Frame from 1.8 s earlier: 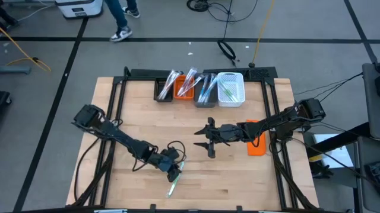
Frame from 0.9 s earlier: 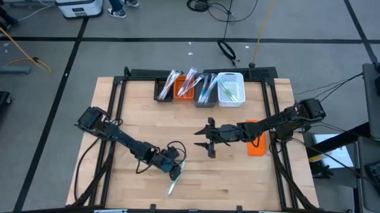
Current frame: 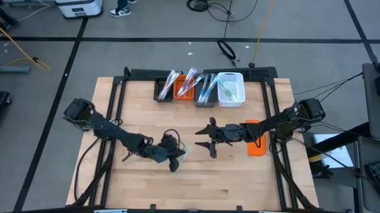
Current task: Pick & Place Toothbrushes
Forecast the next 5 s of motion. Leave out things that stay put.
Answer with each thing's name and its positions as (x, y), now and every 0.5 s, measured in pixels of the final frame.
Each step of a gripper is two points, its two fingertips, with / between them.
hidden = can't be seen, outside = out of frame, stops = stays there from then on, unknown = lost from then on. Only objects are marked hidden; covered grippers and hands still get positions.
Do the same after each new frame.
green toothbrush in clear wrapper: (181, 160) (191, 144) (193, 141) (194, 139) (197, 135) (198, 132) (201, 129) (209, 119) (223, 100) (230, 90) (227, 89)
robot's left gripper: (185, 154)/(185, 154) (196, 139)/(196, 139) (197, 135)/(197, 135) (197, 133)/(197, 133) (198, 131)/(198, 131) (198, 129)/(198, 129) (198, 128)/(198, 130) (186, 122)/(188, 130) (174, 127)/(176, 133) stops
robot's right gripper: (195, 142)/(195, 134) (194, 143)/(194, 134) (193, 142)/(194, 134) (194, 142)/(195, 134) (193, 140)/(194, 132) (193, 136)/(193, 135) (194, 134)/(194, 133) (204, 124)/(205, 123) (219, 98)/(220, 97) (230, 84)/(231, 84) (229, 89)/(229, 89)

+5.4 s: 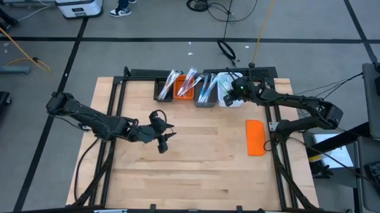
robot's left gripper: (174, 126)/(177, 133) (174, 126)/(177, 133) (174, 126)/(177, 133) (174, 126)/(177, 133) (174, 126)/(177, 133) (175, 126)/(176, 133) (168, 119)/(170, 126) (166, 118)/(168, 125) (158, 117)/(160, 123) (155, 118)/(157, 124) (155, 121)/(156, 127)
robot's right gripper: (227, 91)/(228, 91) (228, 92)/(229, 92) (232, 90)/(233, 90) (231, 91)/(234, 90) (230, 91)/(235, 88) (222, 99)/(226, 95) (216, 112)/(219, 107) (218, 122)/(220, 117) (227, 119)/(229, 113) (229, 121)/(231, 115) (229, 122)/(231, 116)

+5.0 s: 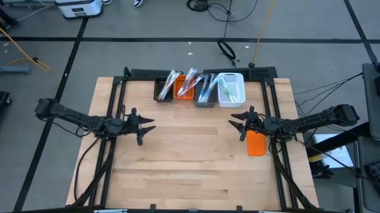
robot's right gripper: (229, 122)/(231, 116) (229, 122)/(231, 117) (229, 121)/(231, 116) (231, 120)/(232, 115) (240, 112)/(241, 108) (251, 107)/(251, 103) (240, 113)/(242, 108) (237, 127)/(237, 120) stops

